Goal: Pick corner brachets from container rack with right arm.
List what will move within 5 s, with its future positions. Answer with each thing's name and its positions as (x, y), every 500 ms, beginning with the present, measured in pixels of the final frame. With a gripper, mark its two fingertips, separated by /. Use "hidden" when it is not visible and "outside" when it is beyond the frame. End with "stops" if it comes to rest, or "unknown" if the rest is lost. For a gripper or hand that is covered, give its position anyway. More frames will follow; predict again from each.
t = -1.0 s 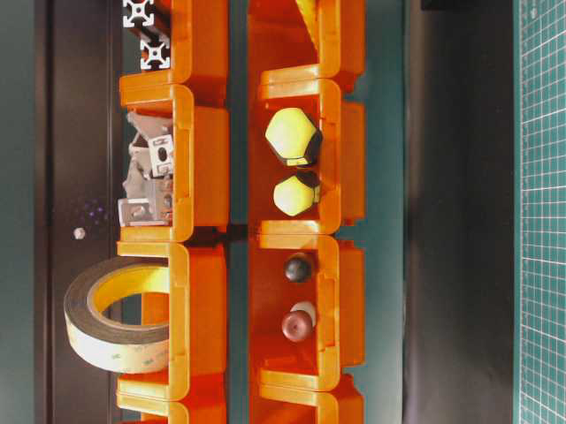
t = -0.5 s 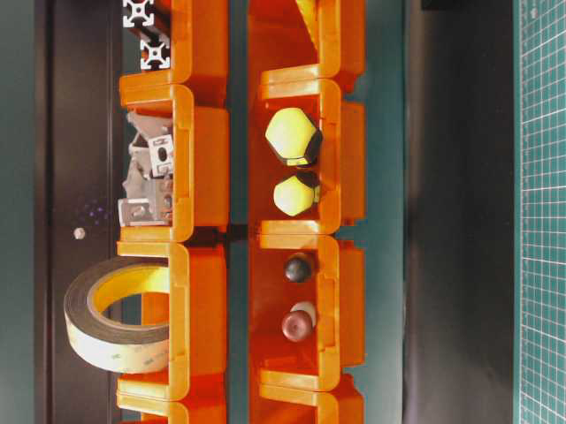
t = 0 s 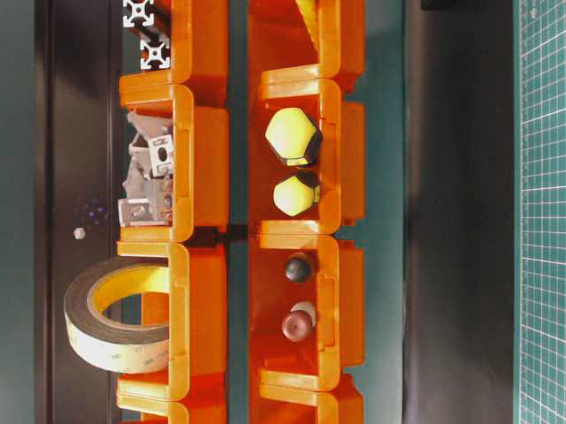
gray metal corner bracket: (138, 181) (138, 181) (138, 181) (138, 181) (136, 180) (102, 171) (48, 159) hidden hidden (189, 46) (411, 120)
black robot gripper: outside (19, 84)/(13, 77) (67, 125)/(65, 113) (116, 167)/(117, 149) (133, 186)/(137, 165) (103, 182)/(104, 162) (56, 172)/(52, 154) outside outside (205, 55)/(234, 29) (432, 135)/(468, 104)

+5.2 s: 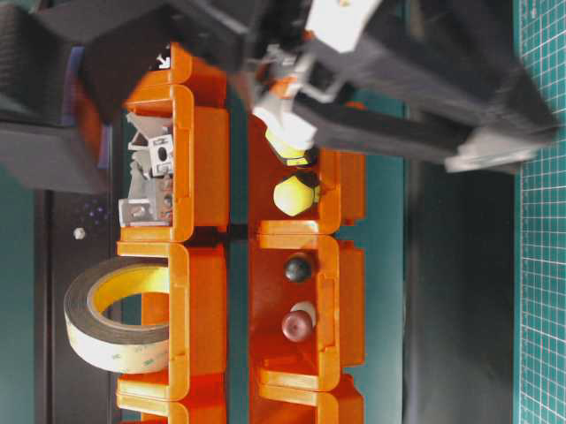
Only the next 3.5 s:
gray metal corner bracket: (493, 148) (549, 159) hidden hidden hidden hidden hidden hidden
black robot gripper: (516, 164)/(555, 132) (542, 168)/(564, 132) (564, 210)/(564, 146) outside outside outside outside outside

